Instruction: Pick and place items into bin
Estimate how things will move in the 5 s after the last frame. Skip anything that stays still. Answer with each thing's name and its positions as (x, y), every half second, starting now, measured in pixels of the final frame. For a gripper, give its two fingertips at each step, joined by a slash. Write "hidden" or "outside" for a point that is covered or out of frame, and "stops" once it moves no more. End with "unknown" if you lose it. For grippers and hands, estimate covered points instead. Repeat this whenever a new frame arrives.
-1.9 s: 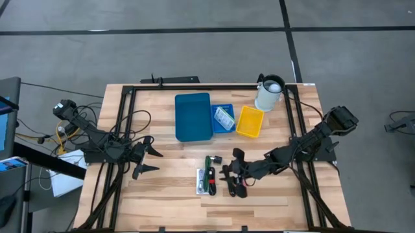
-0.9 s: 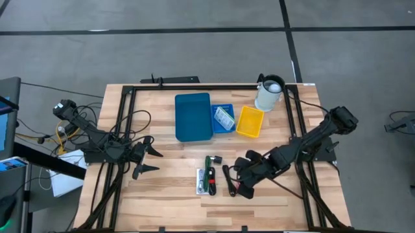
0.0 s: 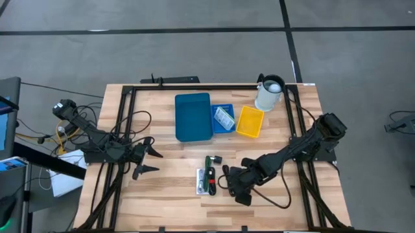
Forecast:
robot's right gripper: (239, 189)/(239, 184) (241, 191)/(241, 182) (241, 192)/(242, 183) (241, 189)/(241, 183) (231, 184)/(232, 178) (239, 172)/(241, 166) (247, 155)/(249, 149) (241, 131)/(243, 125) (245, 121)/(248, 115) (251, 126)/(254, 119) (251, 125)/(254, 119)

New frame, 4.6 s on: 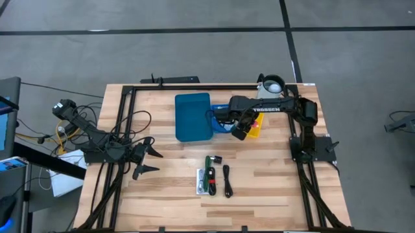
robot's right gripper: (251, 126)/(255, 120) (250, 125)/(254, 118) (250, 125)/(254, 118) (242, 134)/(245, 127) (228, 154)/(230, 146) (218, 158)/(219, 150) (217, 164)/(218, 154) (218, 166)/(218, 157) (218, 166)/(219, 159) (217, 166)/(218, 159) (220, 161)/(221, 151)

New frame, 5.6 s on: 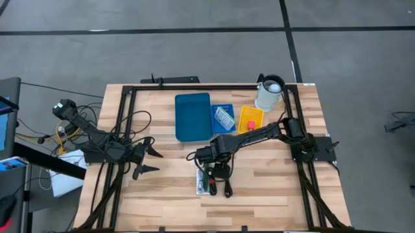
robot's right gripper: (223, 165)/(224, 155) (223, 166)/(225, 156) (224, 165)/(225, 158) (224, 162)/(225, 161) (224, 163)/(225, 160) (236, 158)/(237, 153) (242, 151)/(244, 144) (263, 145)/(269, 141) (263, 143)/(269, 140) (264, 138)/(274, 134) (266, 135)/(275, 131)

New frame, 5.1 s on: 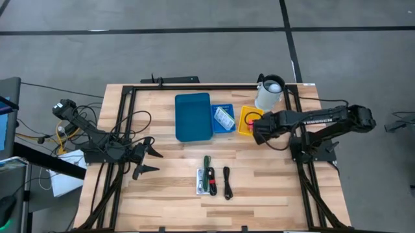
pink charger plug: (251, 126) (251, 126) (251, 126) (251, 126) (251, 126) (251, 126) (251, 126) hidden hidden hidden (246, 117)
robot's right gripper: (266, 135)/(275, 131) (266, 137)/(275, 133) (265, 139)/(274, 135) (263, 137)/(272, 134) (265, 135)/(271, 134) (266, 136)/(271, 135) (267, 136)/(272, 135) (264, 129)/(269, 128) (256, 125)/(261, 124) (254, 125)/(259, 123) (249, 130)/(252, 128)

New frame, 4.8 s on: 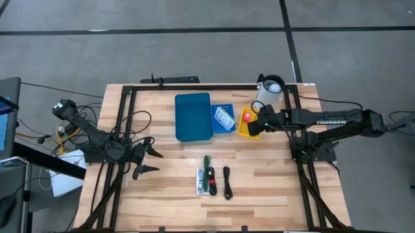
robot's right gripper: (254, 125)/(258, 124) (241, 143)/(243, 140) (220, 165)/(221, 162) (213, 170)/(213, 167) (213, 170)/(213, 169) (213, 170)/(213, 170) (213, 170)/(213, 170) (213, 171)/(213, 170) (213, 171)/(213, 170) (211, 174)/(211, 172) (223, 172)/(224, 170)

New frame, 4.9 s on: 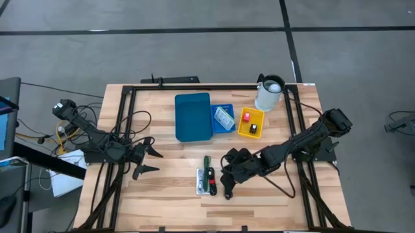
bundled black cable: (228, 183) (228, 183) (228, 183) (228, 182) (226, 175) (214, 152) (202, 128) (198, 114) (197, 121) (193, 120) (193, 119)
robot's right gripper: (222, 171)/(223, 169) (225, 177)/(227, 175) (226, 181)/(232, 176) (227, 179)/(231, 176) (227, 173)/(228, 172) (213, 148)/(215, 147) (197, 124)/(198, 123) (196, 111)/(198, 109) (195, 110)/(198, 108) (193, 119)/(196, 116) (188, 122)/(192, 118)

